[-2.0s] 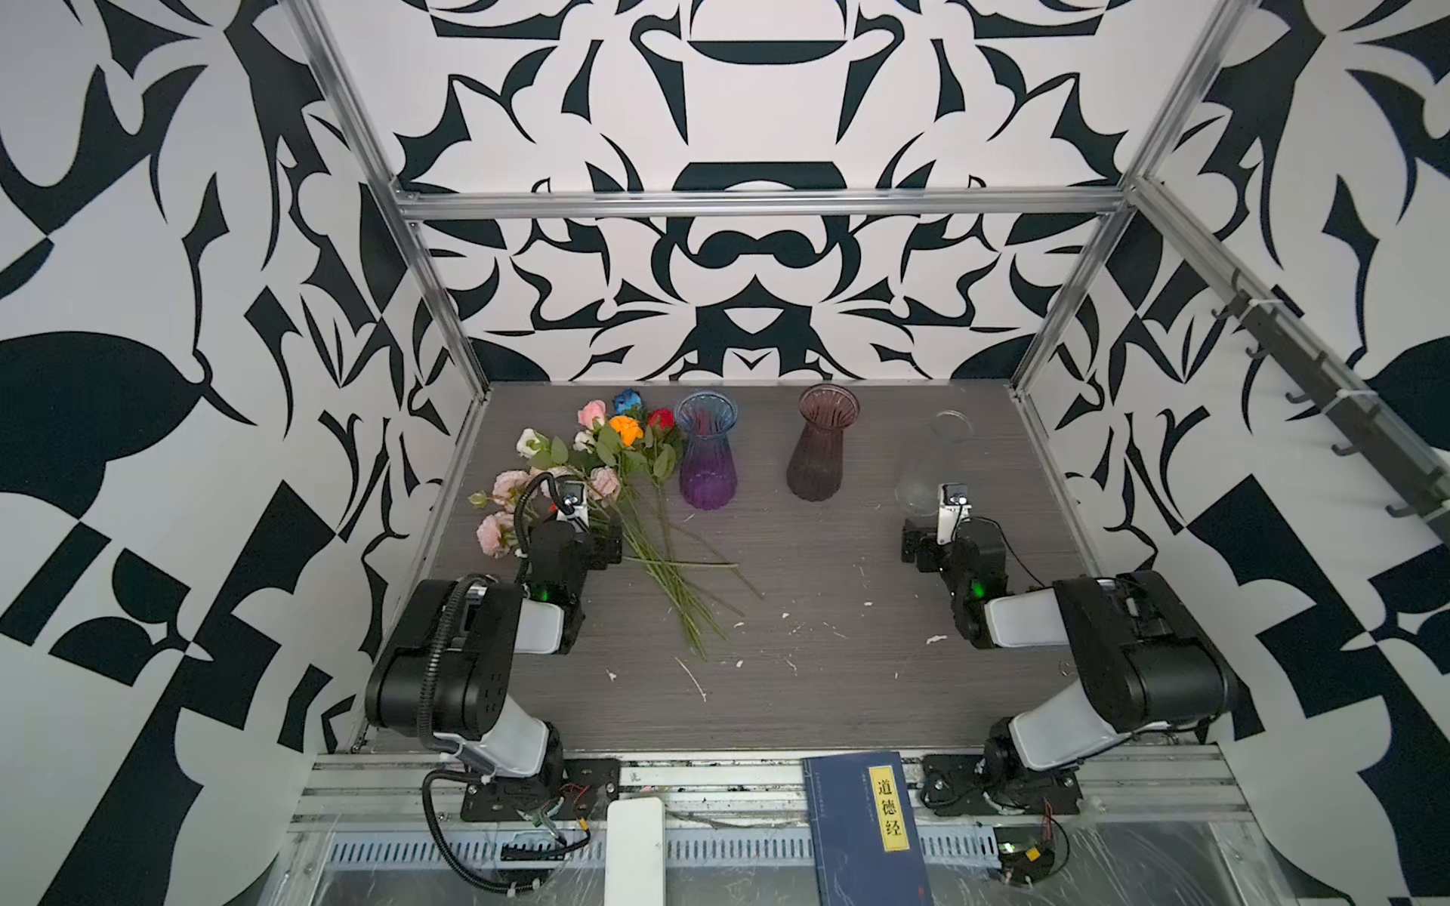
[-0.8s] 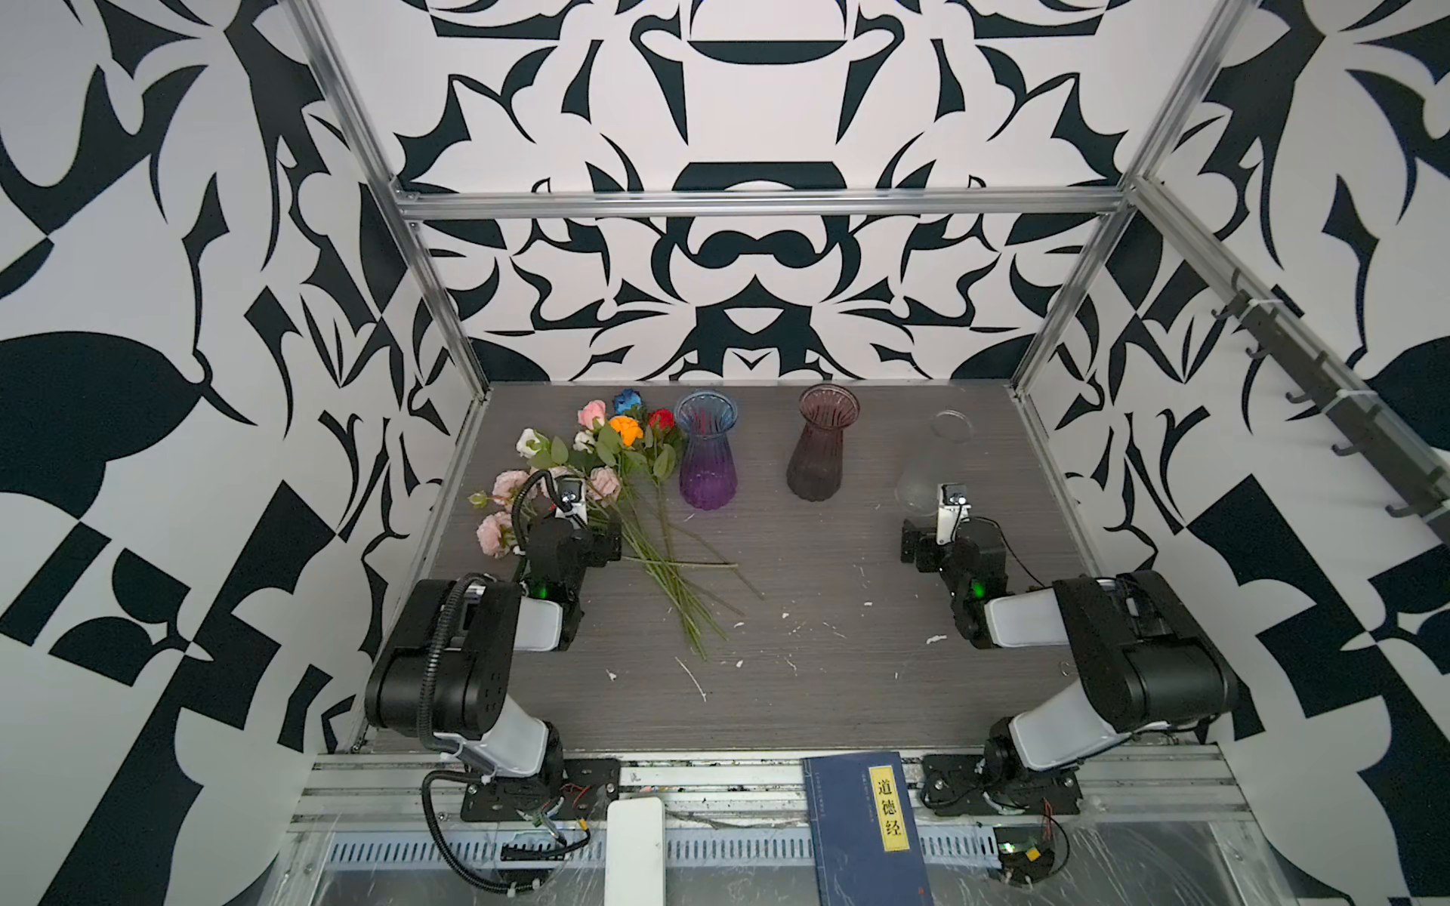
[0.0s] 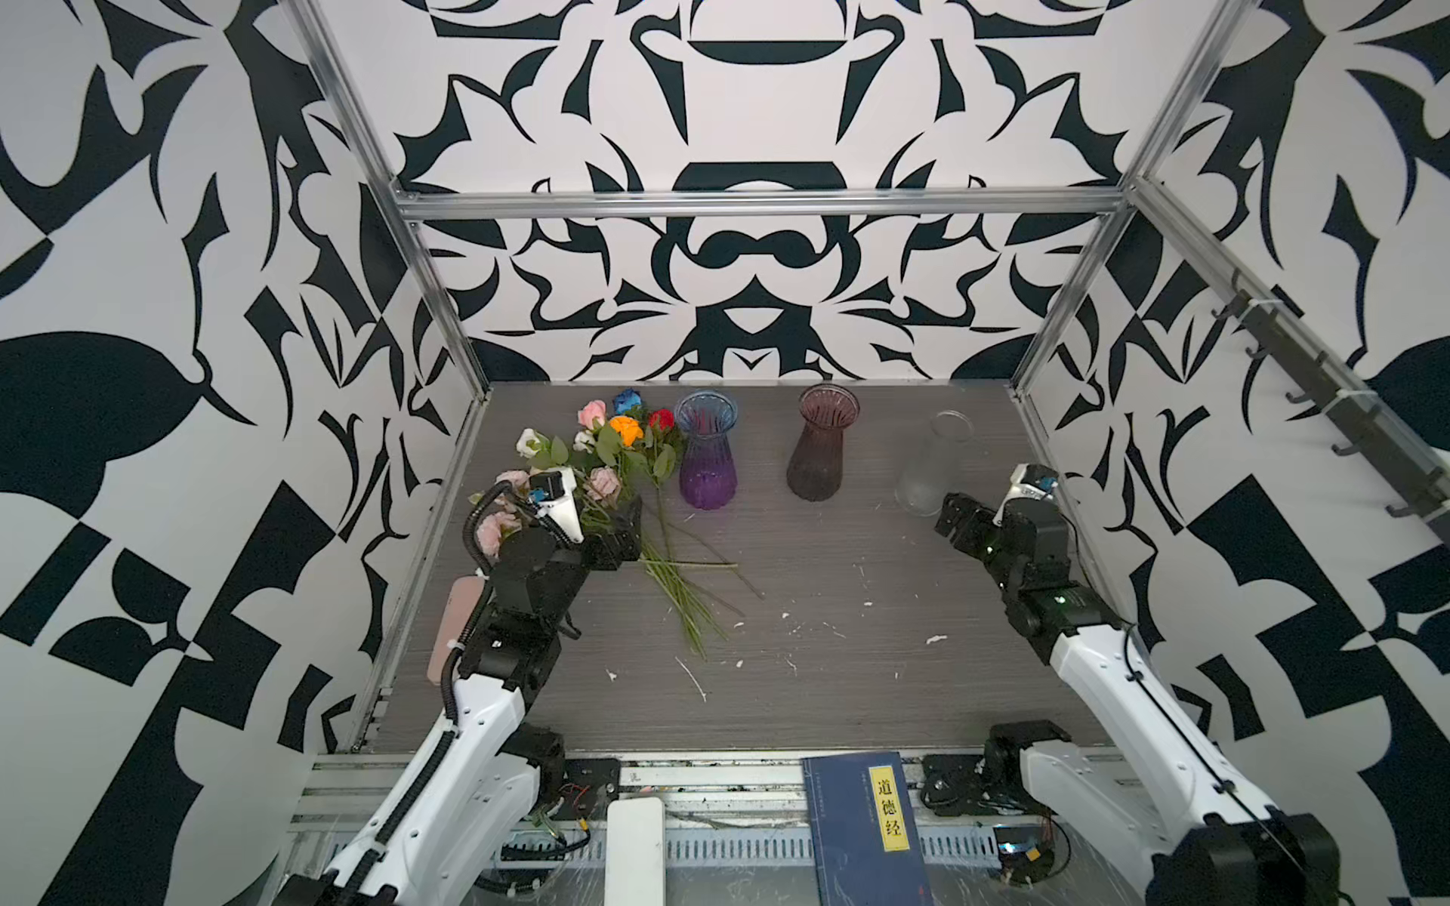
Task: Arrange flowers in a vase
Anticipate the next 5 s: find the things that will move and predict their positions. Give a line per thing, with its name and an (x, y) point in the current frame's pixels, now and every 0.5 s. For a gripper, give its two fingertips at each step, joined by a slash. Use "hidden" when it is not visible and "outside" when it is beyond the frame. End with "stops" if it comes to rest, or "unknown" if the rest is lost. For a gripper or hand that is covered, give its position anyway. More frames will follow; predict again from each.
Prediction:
purple and blue glass vase: (707, 453) (707, 453) (707, 453) (707, 453) (707, 453) (707, 453) (707, 454) (709, 458) (753, 501) (827, 569) (830, 586)
robot's left gripper: (579, 499)/(634, 497) (592, 548)/(642, 532) (579, 557)/(627, 534) (577, 568)/(626, 546) (622, 487)/(663, 469) (660, 423)/(687, 410) (672, 419)/(692, 411) (687, 425)/(692, 424) (683, 438)/(688, 436) (801, 522)/(806, 524) (824, 568)/(830, 571)
robot's right gripper: (948, 498)/(999, 522) (870, 450)/(907, 462) (850, 399)/(876, 409) (842, 416)/(865, 423) (830, 389)/(858, 394) (870, 476)/(900, 477) (899, 519)/(930, 521) (909, 528)/(940, 528) (916, 530)/(947, 529) (928, 517)/(958, 516) (944, 519)/(975, 519)

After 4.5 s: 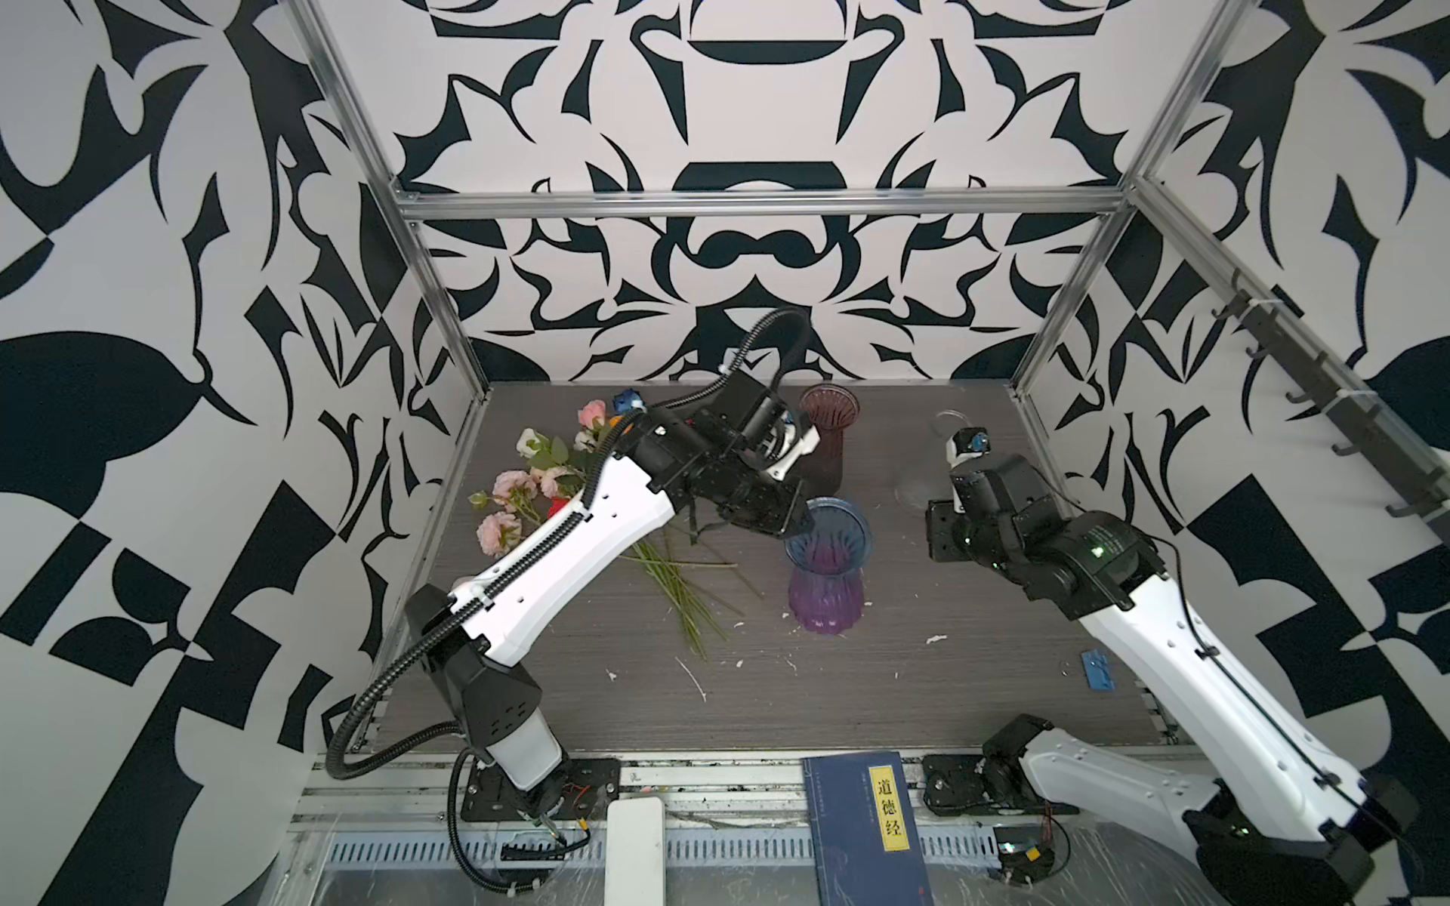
purple and blue glass vase: (827, 569) (830, 586) (833, 604) stops
robot's left gripper: (801, 522)/(806, 524) (825, 568)/(830, 571) (823, 577)/(828, 580) (817, 543)/(850, 561) (625, 539)/(652, 521) (624, 544)/(647, 518) (628, 536)/(651, 511) (626, 535)/(650, 510) (626, 523)/(644, 503) stops
robot's right gripper: (927, 517)/(958, 516) (944, 519)/(975, 519) (939, 521)/(969, 521) (934, 523)/(963, 523) (911, 523)/(939, 522) (905, 600)/(932, 602) (908, 605)/(932, 609) (915, 581)/(941, 582) stops

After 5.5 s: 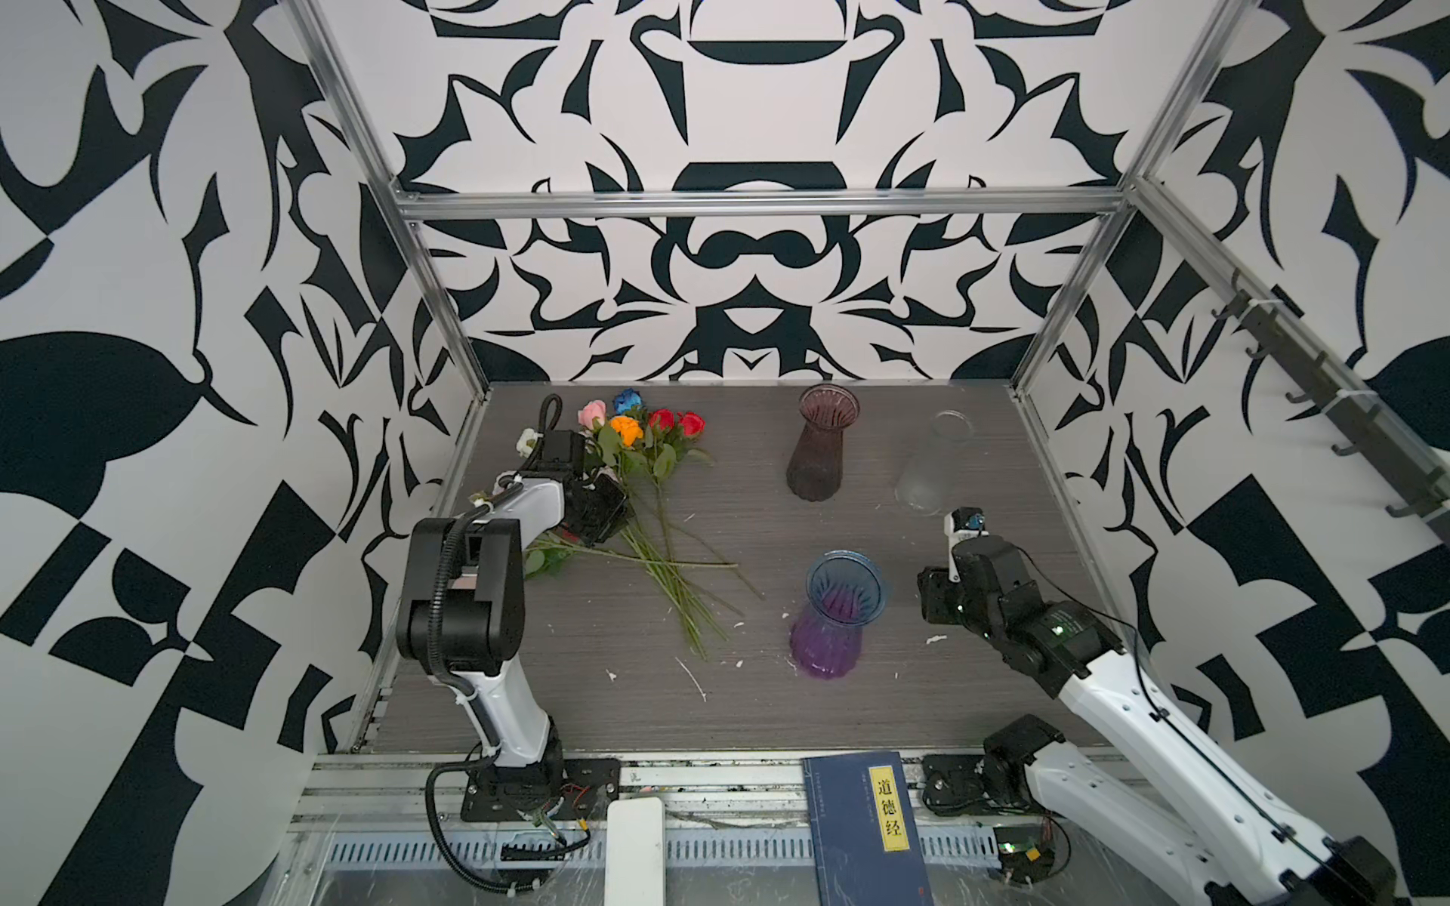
long-stemmed white rose: (576, 482) (637, 424) (698, 365) (759, 306) (866, 379) (917, 455) (917, 480) (906, 469) stops
robot's left gripper: (628, 519)/(632, 513) (620, 462)/(620, 461) (689, 373)/(689, 373) (803, 413)/(804, 414) (883, 485)/(884, 486) (884, 499)/(912, 530) (780, 529)/(824, 567) (604, 560)/(625, 543) (592, 555)/(599, 537) stops

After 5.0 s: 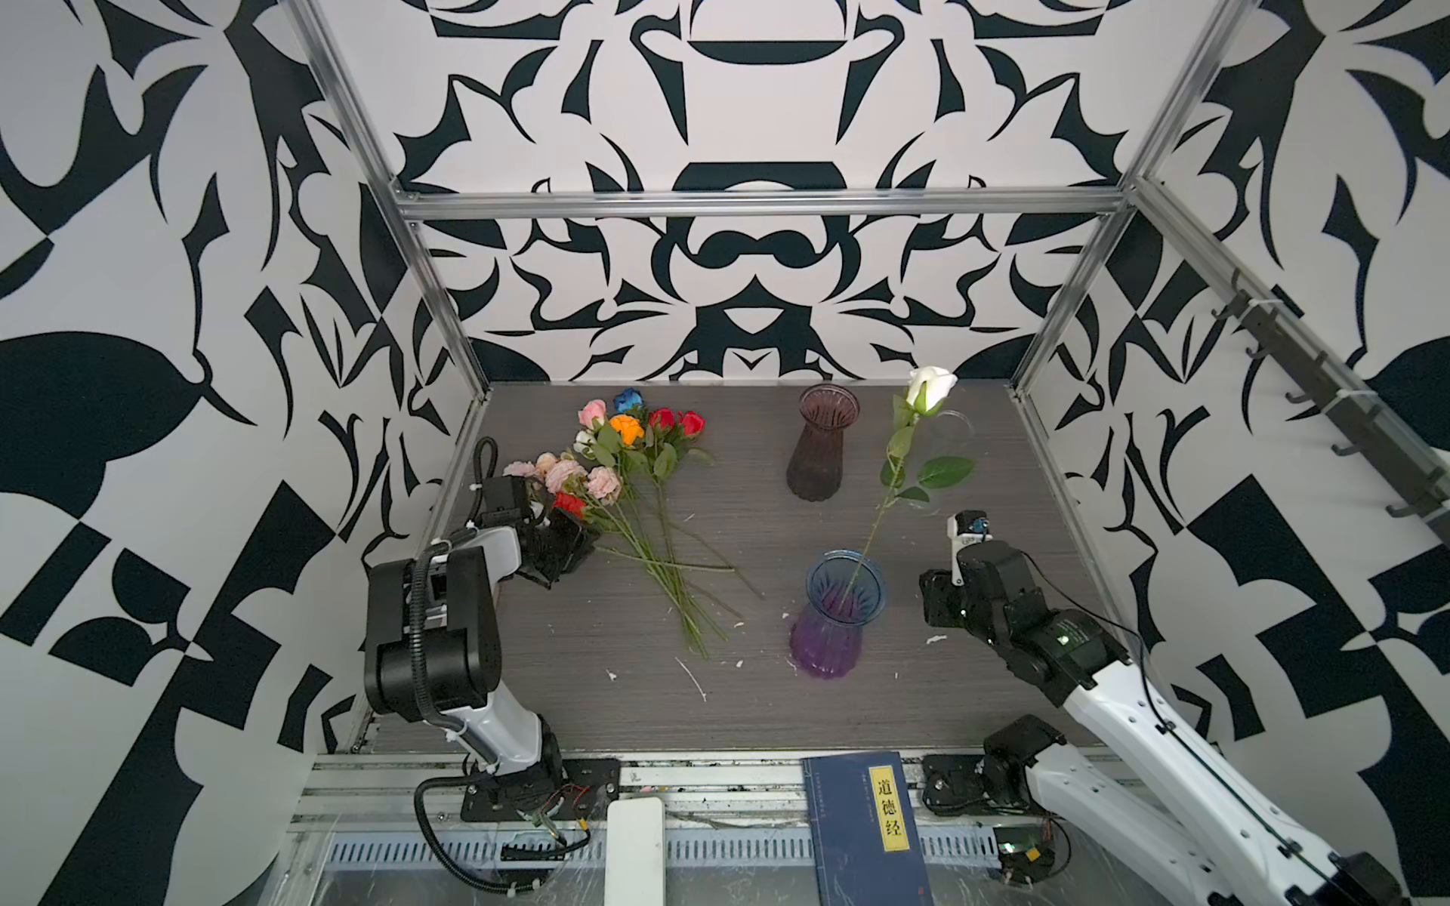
leafy pink peony sprig: (553, 521) (553, 521) (553, 519) (530, 459) (605, 383) (825, 283) (879, 387) (890, 469) stops
robot's left gripper: (592, 545)/(598, 535) (587, 549)/(597, 532) (594, 545)/(598, 537) (596, 536)/(596, 535) (604, 402)/(604, 402) (804, 401)/(805, 401) (844, 450)/(845, 450) (804, 506)/(850, 537) (722, 491)/(773, 513) (648, 524)/(670, 515) (639, 555)/(652, 546)

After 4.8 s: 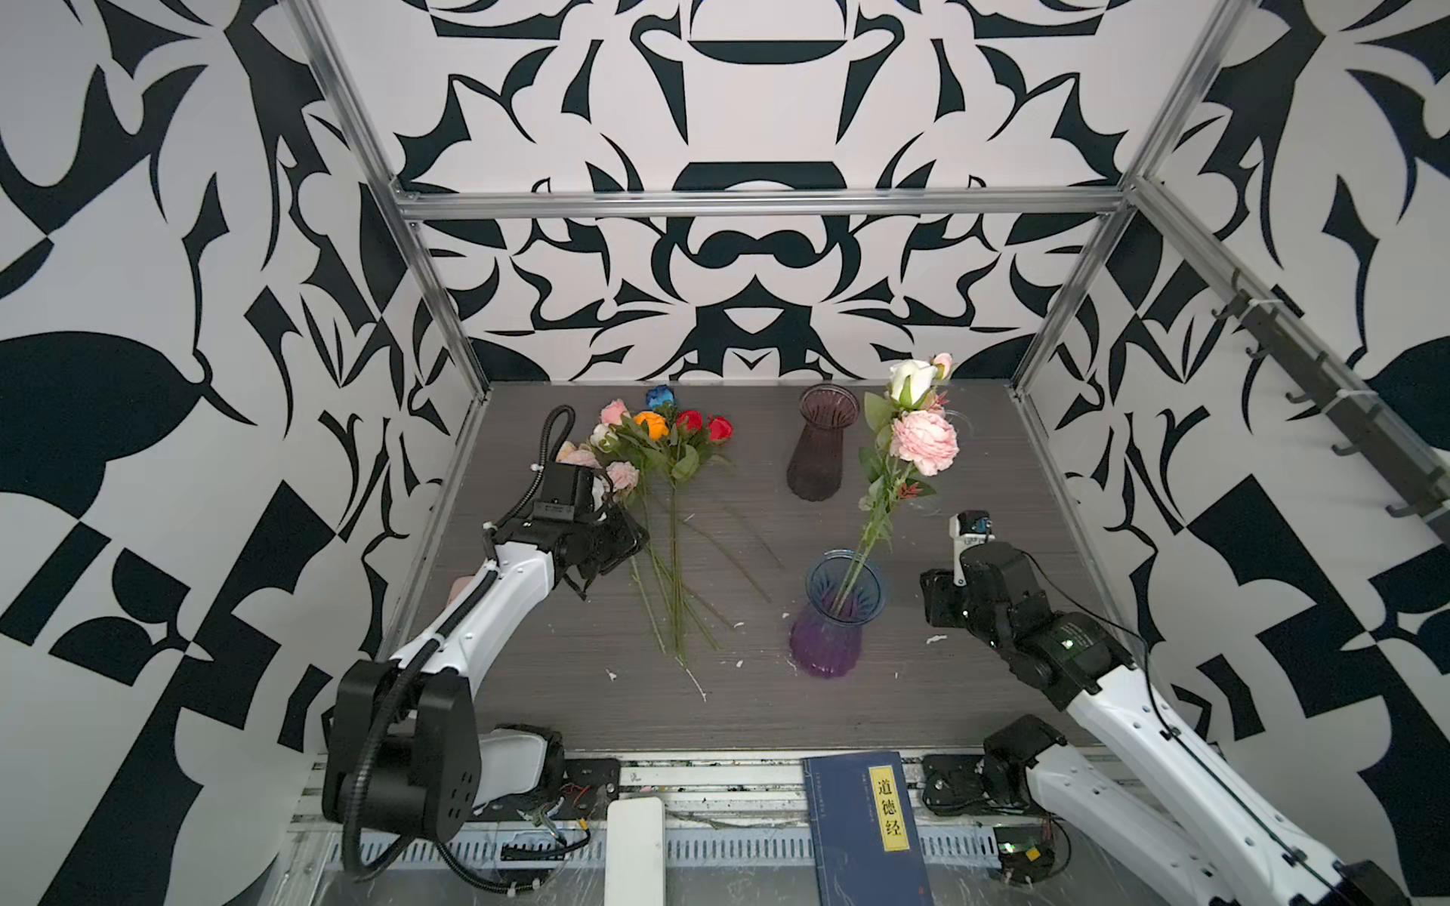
pink peony sprig with bud: (616, 512) (616, 512) (616, 512) (624, 487) (652, 324) (760, 367) (868, 410) (856, 455) (839, 504) (815, 518) (804, 514)
robot's left gripper: (633, 546)/(648, 536) (632, 549)/(645, 542) (626, 545)/(638, 540) (632, 528)/(632, 527) (668, 407)/(669, 406) (845, 429)/(846, 429) (876, 468)/(877, 469) (868, 513)/(869, 514) (842, 529)/(857, 541) (797, 520)/(839, 547) (692, 525)/(747, 556)

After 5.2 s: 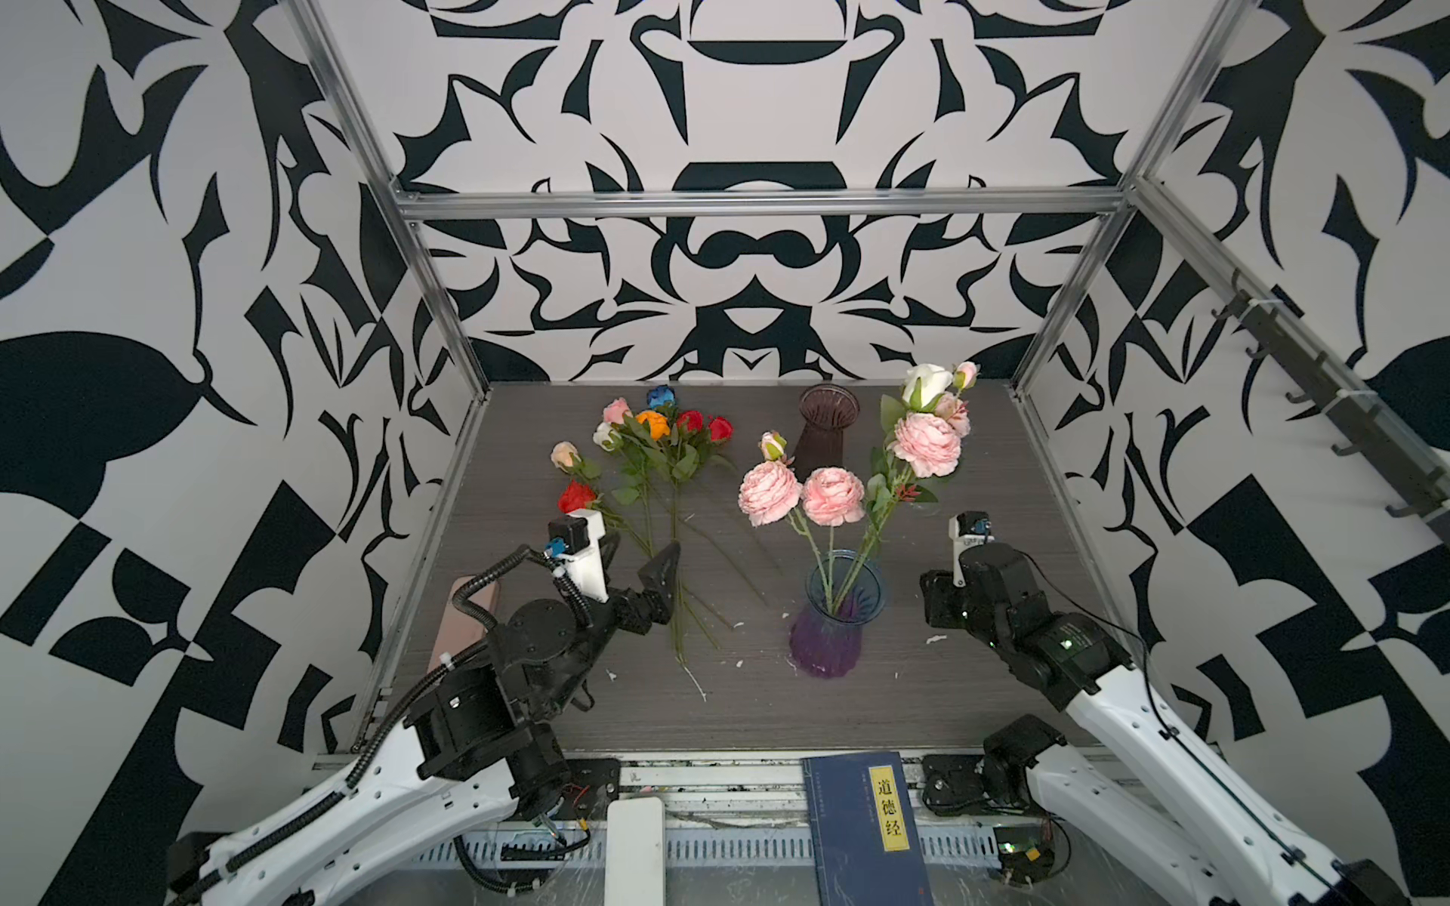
purple and blue glass vase: (836, 614) (836, 614) (836, 614) (836, 614) (836, 614) (836, 614) (836, 614) (836, 614) (835, 612) (832, 609) (804, 553)
long-stemmed white rose: (899, 469) (899, 469) (899, 469) (899, 469) (899, 469) (899, 469) (899, 469) (899, 469) (902, 469) (910, 469) (867, 410)
leafy pink peony sprig: (909, 473) (909, 473) (909, 473) (909, 473) (909, 473) (909, 473) (909, 473) (909, 473) (912, 473) (921, 473) (879, 411)
pink peony sprig with bud: (804, 514) (804, 514) (804, 514) (804, 514) (804, 514) (804, 514) (804, 514) (804, 514) (811, 513) (827, 509) (788, 449)
bunch of multicoloured roses: (666, 473) (666, 473) (666, 473) (666, 473) (666, 473) (666, 473) (657, 478) (646, 484) stops
robot's left gripper: (621, 534)/(678, 544) (616, 550)/(659, 539) (658, 523)/(688, 503) (689, 525)/(715, 506) (723, 475)/(743, 461) (705, 495)/(731, 481) (658, 528)/(688, 514) (652, 532)/(681, 518) (682, 530)/(707, 521) (661, 567)/(687, 558) (641, 535)/(667, 526)
robot's right gripper: (921, 580)/(946, 581) (920, 581)/(945, 582) (918, 581)/(942, 582) (894, 588)/(912, 590) (894, 566)/(910, 571) (888, 583)/(905, 589) (874, 580)/(891, 587) (877, 587)/(897, 595) (871, 580)/(889, 587) (861, 587)/(868, 589) (848, 543)/(853, 544)

